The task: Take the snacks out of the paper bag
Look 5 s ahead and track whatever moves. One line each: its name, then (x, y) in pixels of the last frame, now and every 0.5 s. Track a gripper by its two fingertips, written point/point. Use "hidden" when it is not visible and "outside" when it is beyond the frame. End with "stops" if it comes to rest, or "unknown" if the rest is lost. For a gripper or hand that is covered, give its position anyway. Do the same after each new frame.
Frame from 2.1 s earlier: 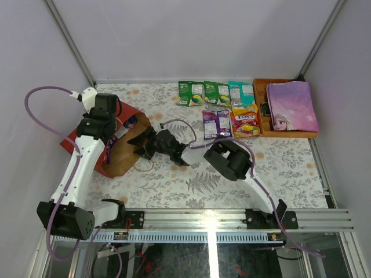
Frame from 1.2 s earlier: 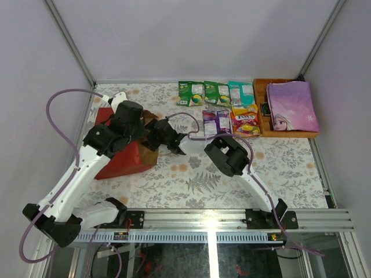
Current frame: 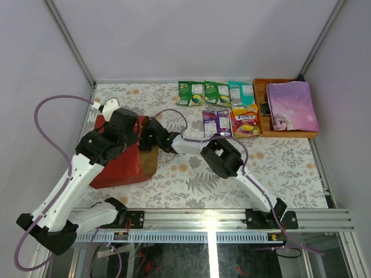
red paper bag: (125, 151) (125, 152) (122, 150) (120, 150) stops
purple snack packet: hidden (147, 147) (169, 144) (178, 141) (191, 136) (188, 130) (188, 123) stops
robot's left gripper: (132, 135)/(132, 135) (122, 134)/(122, 134) (104, 130)/(104, 130) (105, 135)/(105, 135) (107, 134)/(107, 134) (108, 134)/(108, 134) (109, 134)/(109, 134) (111, 134)/(111, 134) (112, 134)/(112, 134) stops
robot's right gripper: (131, 145)/(131, 145) (151, 136)/(151, 136) (175, 141)/(175, 141) (187, 133)/(187, 133) (201, 130)/(201, 130) (201, 127)/(201, 127) (200, 120)/(200, 120) (175, 115)/(186, 119) (137, 133)/(146, 130) (138, 129)/(148, 124) (140, 127)/(149, 123)

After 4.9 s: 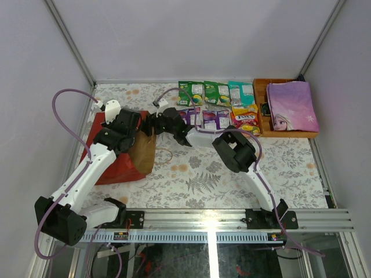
blue chip bag: hidden hidden hidden hidden hidden (159, 139) (195, 151) (224, 159) (224, 160) (230, 162) (231, 162)
robot's right gripper: (141, 129)/(150, 124) (134, 120)/(142, 117) (136, 125)/(143, 122) (137, 120)/(137, 120) (152, 132)/(152, 132) (146, 124)/(146, 124) (182, 125)/(182, 125) (238, 150)/(257, 157) (205, 143)/(222, 143) (227, 146)/(242, 153) (239, 131)/(254, 137)

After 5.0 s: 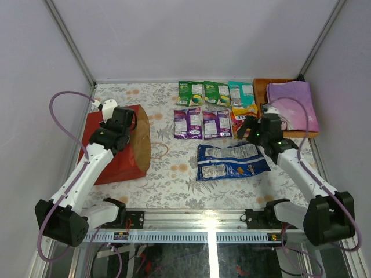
blue chip bag: (231, 162) (231, 162) (231, 162) (234, 160) (244, 164) (227, 158) (226, 156) (222, 157) (214, 161) (220, 158) (236, 155)
robot's right gripper: (237, 132)/(253, 137) (187, 155)/(195, 151) (195, 164)/(201, 160) (203, 158)/(203, 158) (227, 146)/(227, 146) (214, 148)/(214, 148) (214, 142)/(214, 142) (181, 160)/(196, 152) (196, 156)/(200, 158) (211, 156)/(212, 158) (222, 150)/(228, 153)

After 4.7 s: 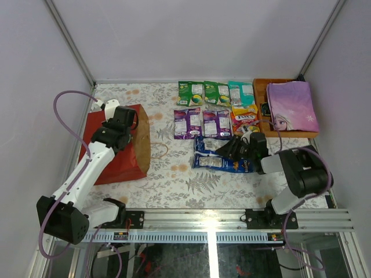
blue chip bag: (228, 155) (243, 155) (244, 155) (247, 153) (257, 154) stops
robot's right gripper: (216, 152)/(220, 154) (229, 150)/(239, 154) (222, 147)/(242, 146) (232, 157)/(251, 158) (247, 156)/(266, 159) (232, 144)/(232, 144) (230, 157)/(230, 157) (232, 156)/(232, 156) (222, 147)/(222, 147) (224, 131)/(224, 131) (228, 140)/(228, 140)

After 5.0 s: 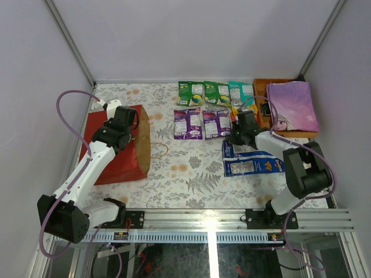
red paper bag: (115, 144) (116, 145) (118, 147) (129, 150) (136, 153) (137, 155) (137, 155) (136, 155) (134, 155) (130, 153) (115, 147)
purple snack packet: hidden hidden hidden (137, 167) (136, 167) hidden hidden hidden hidden (143, 163) (171, 141)
robot's left gripper: (121, 135)/(121, 135) (123, 135)/(123, 135) (146, 134)/(146, 134) (132, 133)/(132, 133) (129, 146)/(129, 146) (130, 146)/(130, 146) (132, 147)/(132, 147) (133, 146)/(133, 146) (132, 148)/(132, 148) (129, 145)/(129, 145) (105, 127)/(105, 127)
robot's right gripper: (228, 141)/(228, 141) (225, 140)/(228, 141) (184, 117)/(193, 117) (146, 141)/(153, 137) (146, 156)/(156, 155) (154, 170)/(163, 171) (144, 170)/(152, 172) (135, 169)/(142, 172) (128, 166)/(134, 169) (137, 169)/(137, 169) (169, 143)/(169, 143)

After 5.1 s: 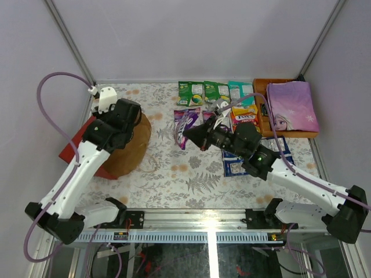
red paper bag: (108, 145) (137, 136) (134, 128) (123, 121) (112, 113) (109, 111) (103, 111) (103, 107) (101, 105) stops
purple snack packet: (185, 130) (198, 128) (198, 129) (194, 130) (190, 132) (188, 135) (186, 134) (174, 130) (157, 124) (155, 122) (164, 124)
robot's left gripper: (102, 123)/(102, 123) (104, 90)/(104, 90) (85, 97)/(85, 97) (77, 107)/(77, 107) (82, 80)/(82, 80) (67, 100)/(67, 100) (59, 98)/(59, 98) (56, 89)/(56, 89) (46, 97)/(46, 97) (45, 98)/(54, 80) (80, 89)/(99, 75)
robot's right gripper: (183, 132)/(183, 132) (196, 128)/(196, 128) (196, 128)/(196, 128) (191, 130)/(191, 130) (187, 130)/(187, 130) (185, 131)/(185, 131) (183, 131)/(183, 131) (174, 128)/(174, 128) (158, 119)/(158, 119) (155, 124)/(155, 124) (167, 132)/(167, 132)

